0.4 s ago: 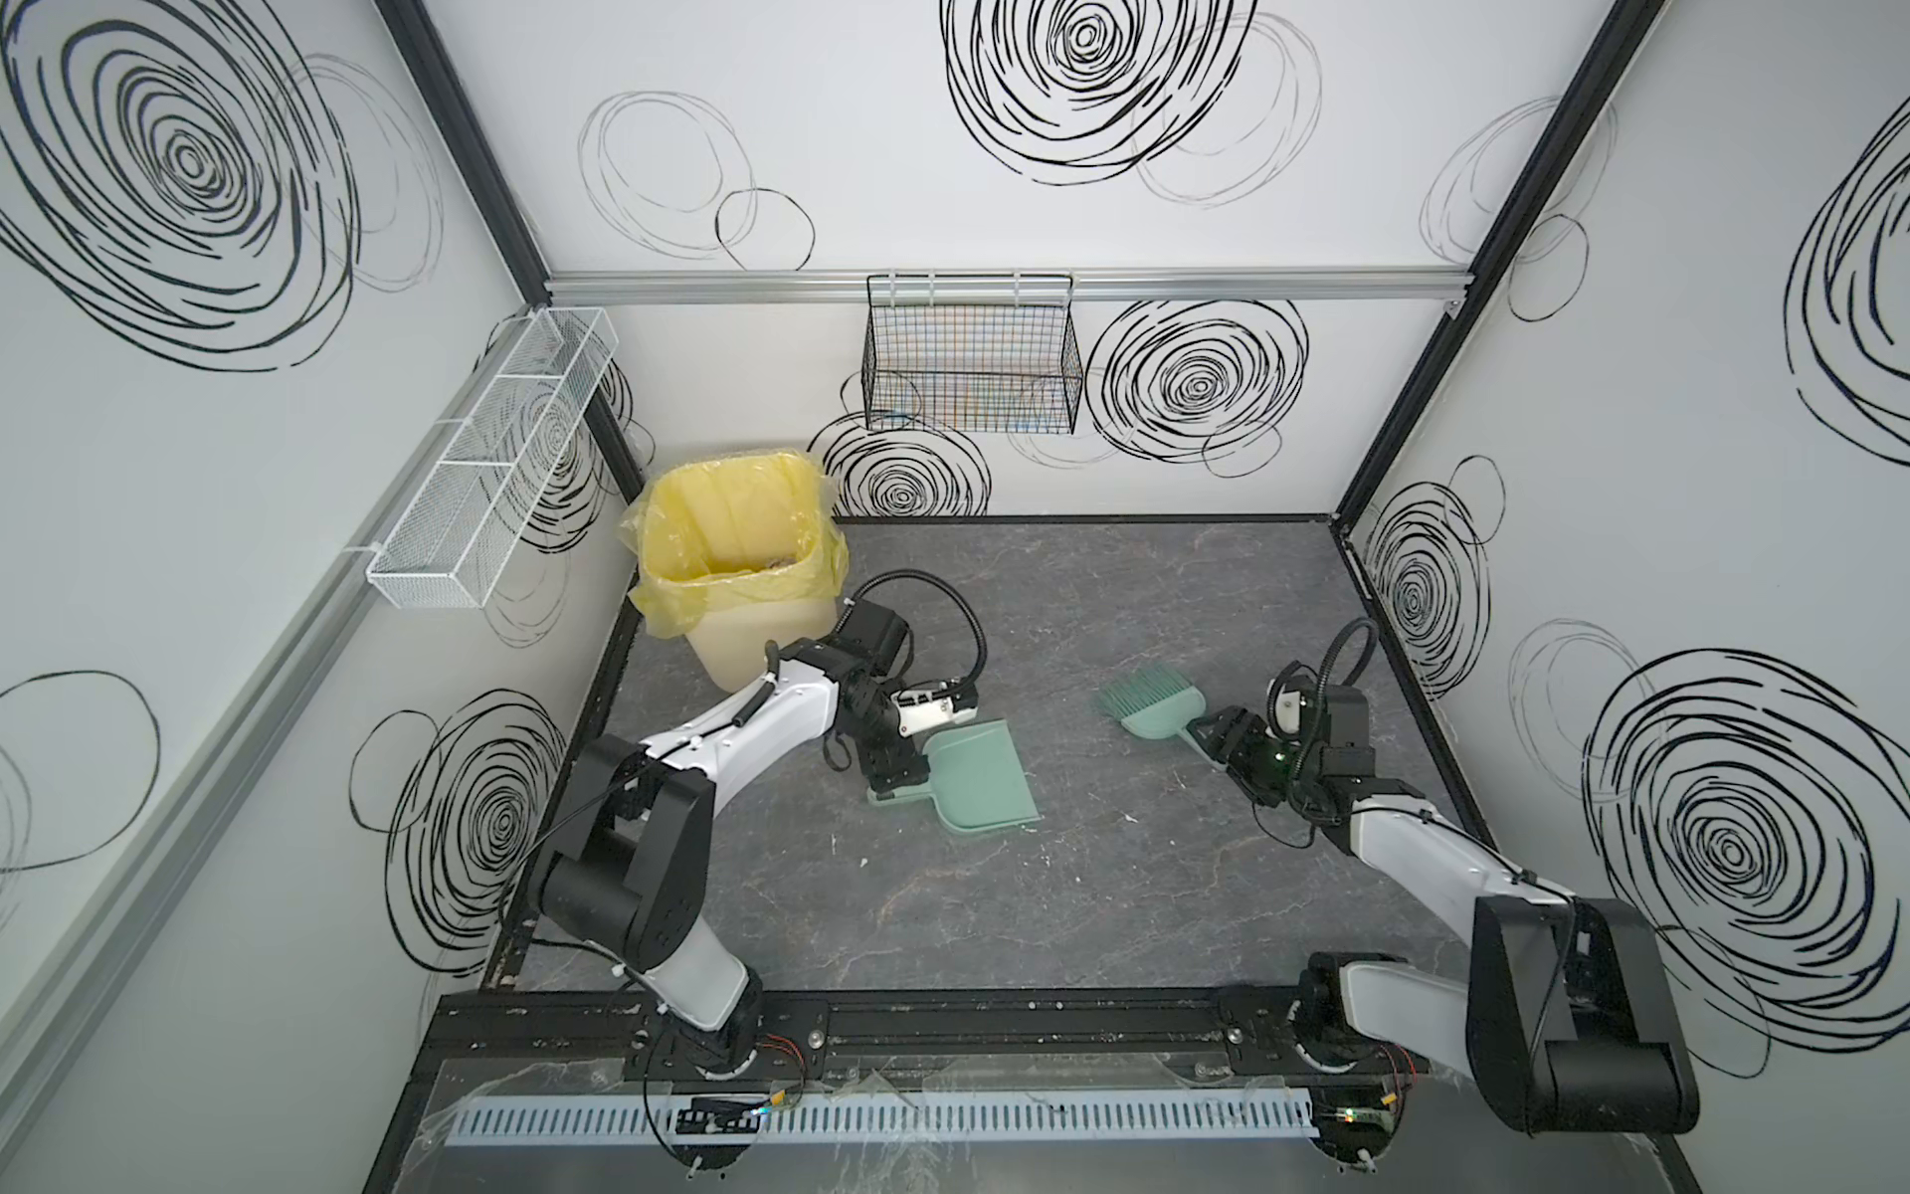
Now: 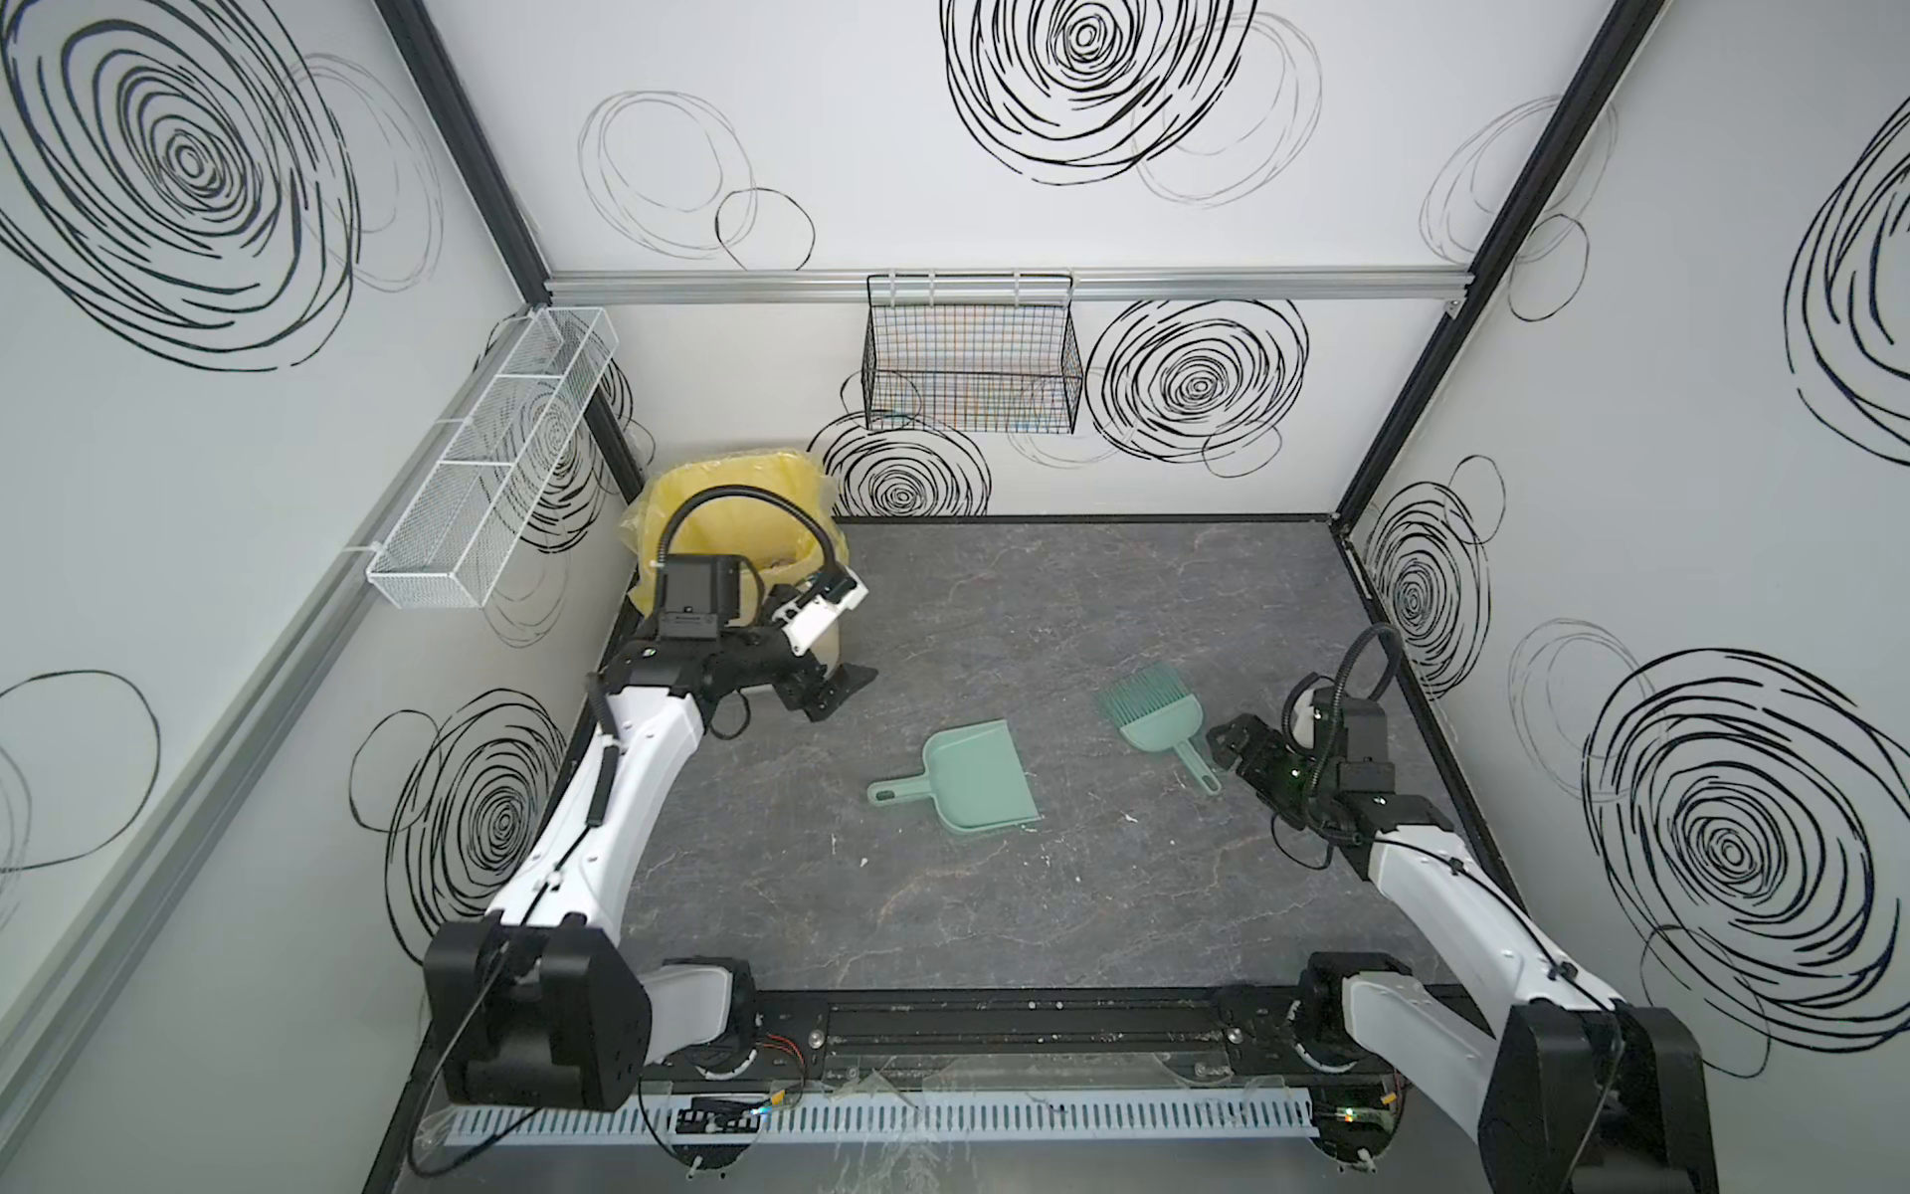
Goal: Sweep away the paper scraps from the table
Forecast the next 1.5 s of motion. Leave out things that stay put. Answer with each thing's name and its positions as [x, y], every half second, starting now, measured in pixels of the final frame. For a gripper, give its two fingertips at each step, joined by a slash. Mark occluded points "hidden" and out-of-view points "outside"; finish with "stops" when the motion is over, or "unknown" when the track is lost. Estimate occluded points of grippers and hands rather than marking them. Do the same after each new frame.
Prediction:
robot's left gripper: [833, 615]/[876, 673] [780, 700]/[847, 731] [752, 700]/[824, 712] [749, 690]/[821, 697]
robot's right gripper: [1208, 735]/[1257, 777] [1280, 680]/[1352, 717] [1282, 715]/[1359, 745] [1266, 679]/[1344, 701]

